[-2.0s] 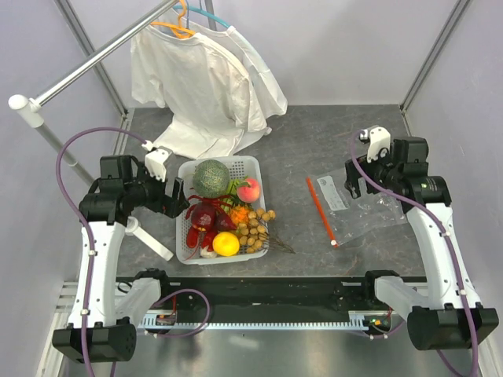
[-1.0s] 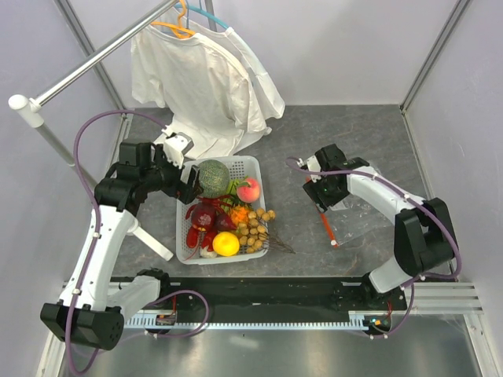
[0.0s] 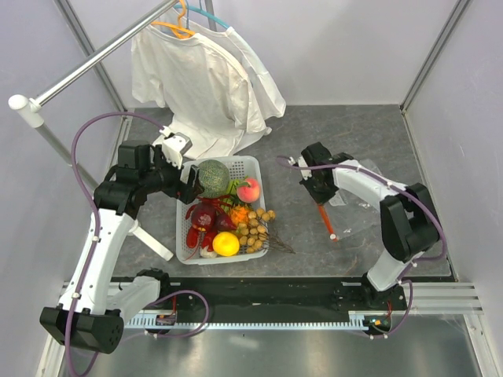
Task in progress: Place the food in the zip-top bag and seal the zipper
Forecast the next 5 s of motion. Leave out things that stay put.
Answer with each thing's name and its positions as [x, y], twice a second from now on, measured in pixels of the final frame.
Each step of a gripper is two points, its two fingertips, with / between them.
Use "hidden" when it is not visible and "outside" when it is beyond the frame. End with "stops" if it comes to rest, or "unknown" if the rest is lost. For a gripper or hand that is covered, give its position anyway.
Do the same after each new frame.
clear zip-top bag with orange zipper: [356, 199] [356, 191] [356, 188] [356, 188] [356, 188] [353, 183] [330, 166] [325, 172] [323, 173] [322, 175] [320, 177]
robot's left gripper: [181, 174]/[203, 188] [244, 155]/[259, 172] [265, 163]/[284, 171] [247, 154]/[268, 167] [246, 160]/[266, 173] [253, 163]/[272, 176] [275, 167]/[291, 171] [291, 160]/[308, 161] [295, 159]/[309, 158] [294, 163]/[309, 161] [302, 170]/[302, 170]
robot's right gripper: [322, 203]/[322, 203] [327, 161]/[327, 161] [321, 189]/[333, 184] [314, 193]/[328, 189] [319, 190]/[322, 190] [321, 178]/[321, 178] [319, 165]/[319, 165] [315, 172]/[315, 172] [314, 172]/[314, 172] [311, 173]/[311, 173] [318, 171]/[318, 171]

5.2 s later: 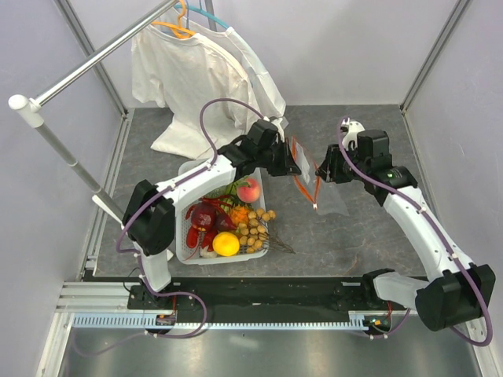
green netted melon: [211, 178] [211, 178] [211, 178] [211, 178] [211, 178] [211, 178] [211, 178] [211, 178] [215, 164] [224, 151] [286, 170]
robot's left gripper: [300, 172]/[300, 172] [305, 176]/[305, 176] [306, 176]/[306, 176] [296, 174]/[299, 174] [273, 163]/[284, 175] [205, 159]/[219, 173] [184, 169]/[194, 184] [187, 173]/[192, 186] [190, 177]/[190, 177] [201, 147]/[201, 147] [276, 171]/[276, 171]
robot's right gripper: [317, 172]/[325, 171] [310, 176]/[319, 176] [319, 176]/[319, 176] [341, 167]/[341, 167] [336, 180]/[336, 180] [322, 180]/[322, 180] [317, 181]/[317, 181] [316, 182]/[316, 182] [316, 182]/[316, 182] [312, 182]/[312, 182] [304, 183]/[304, 183]

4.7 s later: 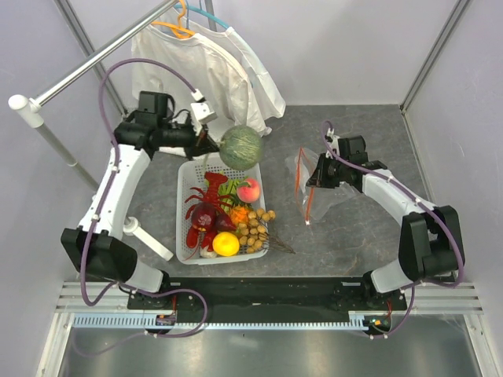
clear zip-top bag with orange zipper: [317, 183] [319, 184] [322, 183] [322, 181] [328, 186] [340, 192] stops
green netted melon: [240, 148] [311, 182] [313, 183] [303, 176] [297, 163] [274, 138] [269, 146] [268, 152] stops
robot's left gripper: [219, 148]/[219, 148] [290, 176]/[290, 176] [295, 175]/[295, 175] [288, 161]/[288, 161] [277, 152]/[277, 152] [252, 137]/[252, 137] [246, 150]/[246, 150] [246, 152]/[246, 152] stops
robot's right gripper: [308, 184]/[308, 184] [302, 184]/[302, 184] [303, 179]/[303, 179] [307, 176]/[307, 176] [311, 175]/[311, 175] [313, 188]/[313, 188] [307, 198]/[310, 198] [307, 198]/[313, 198] [301, 199]/[309, 198] [307, 202]/[309, 202] [309, 200]/[309, 200]

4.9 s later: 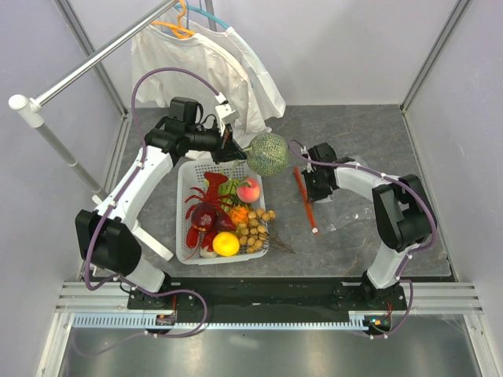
clear zip-top bag with orange zipper: [343, 194] [337, 190] [331, 187] [329, 189] [330, 191] [329, 191] [328, 187] [332, 184] [336, 181] [335, 178] [331, 176]
green netted melon: [267, 154] [291, 156] [315, 159] [319, 146] [305, 147] [299, 148] [300, 149] [296, 156] [291, 164] [290, 173] [290, 179]
robot's left gripper: [246, 156]/[246, 156] [264, 165]/[264, 165] [294, 163]/[294, 163] [299, 152]/[299, 152] [289, 159]/[289, 159] [279, 164]/[279, 164] [277, 165]/[277, 165] [267, 167]/[267, 167] [264, 175]/[264, 175] [271, 178]/[271, 178] [276, 170]/[276, 170]
robot's right gripper: [309, 201]/[310, 201] [304, 182]/[304, 182] [300, 182]/[300, 182] [299, 180]/[299, 180] [302, 173]/[302, 173] [308, 175]/[308, 175] [309, 167]/[309, 167] [310, 164]/[310, 164] [311, 165]/[311, 165] [307, 165]/[307, 165] [312, 165]/[312, 165]

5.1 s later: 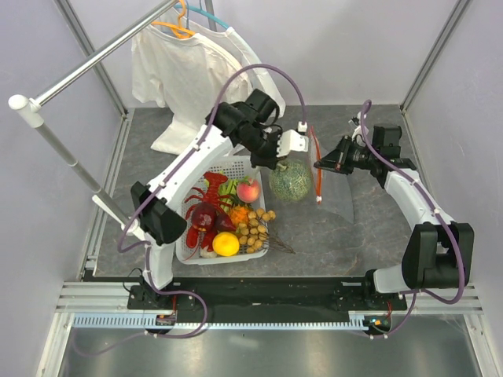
clear zip-top bag with orange zipper: [331, 175] [300, 176] [274, 179] [278, 184] [286, 189] [291, 183] [298, 171] [297, 167] [274, 173] [273, 172] [276, 168]
green netted melon: [290, 180] [286, 146] [283, 131] [257, 152] [247, 157] [247, 164] [252, 166] [255, 164] [258, 171] [267, 173] [280, 180]
pink peach: [248, 190] [248, 190] [248, 190] [248, 190] [248, 190] [248, 191] [248, 191] [246, 190] [229, 189] [207, 183] [222, 185]
robot's left gripper: [275, 167]/[275, 167] [273, 128]/[273, 128] [257, 134]/[257, 134] [234, 170]/[234, 170] [225, 170]/[225, 170] [225, 185]/[225, 185] [230, 180]/[230, 180] [230, 172]/[230, 172] [246, 159]/[245, 164] [228, 124]/[237, 141] [232, 164]/[243, 170]
robot's right gripper: [315, 165]/[315, 165] [300, 161]/[300, 161] [268, 167]/[268, 167] [267, 172]/[267, 172] [267, 169]/[267, 169] [266, 164]/[266, 164] [262, 151]/[262, 151] [260, 152]/[260, 152] [262, 158]/[262, 158] [266, 152]/[266, 152] [272, 146]/[272, 146]

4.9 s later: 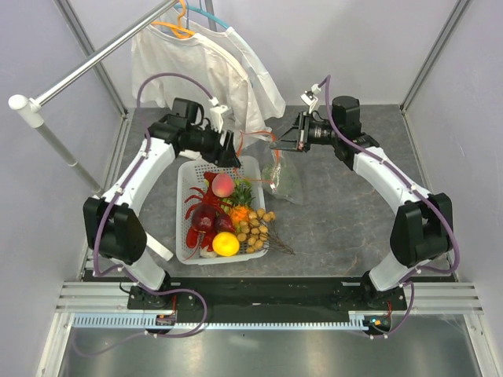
clear zip-top bag with orange zipper: [276, 169] [277, 163] [289, 173] stops
green netted melon: [281, 180] [280, 177] [286, 189] stops
dark red apple: [203, 218] [203, 218] [203, 218] [203, 218] [203, 218] [202, 218] [202, 218] [209, 182] [237, 167] [273, 159] [289, 174]
small maroon pear-shaped fruit: [224, 224] [224, 224] [224, 224] [224, 224] [224, 224] [224, 224] [223, 223] [219, 219] [219, 213] [221, 207] [222, 204]
robot's left gripper: [229, 158]/[241, 165] [262, 156]/[262, 156] [262, 162]/[272, 170] [218, 166]/[230, 186] [211, 179]/[226, 194] [202, 203]/[211, 223] [201, 211]/[210, 229] [201, 175]/[211, 196] [271, 147]/[278, 171] [289, 147]/[303, 166] [285, 141]/[302, 160]
robot's right gripper: [271, 146]/[271, 146] [293, 149]/[293, 149] [305, 172]/[305, 172] [305, 174]/[305, 174] [305, 174]/[305, 174] [304, 175]/[304, 175] [304, 175]/[304, 175] [304, 175]/[304, 175] [303, 174]/[303, 174] [302, 169]/[302, 169] [303, 166]/[303, 166]

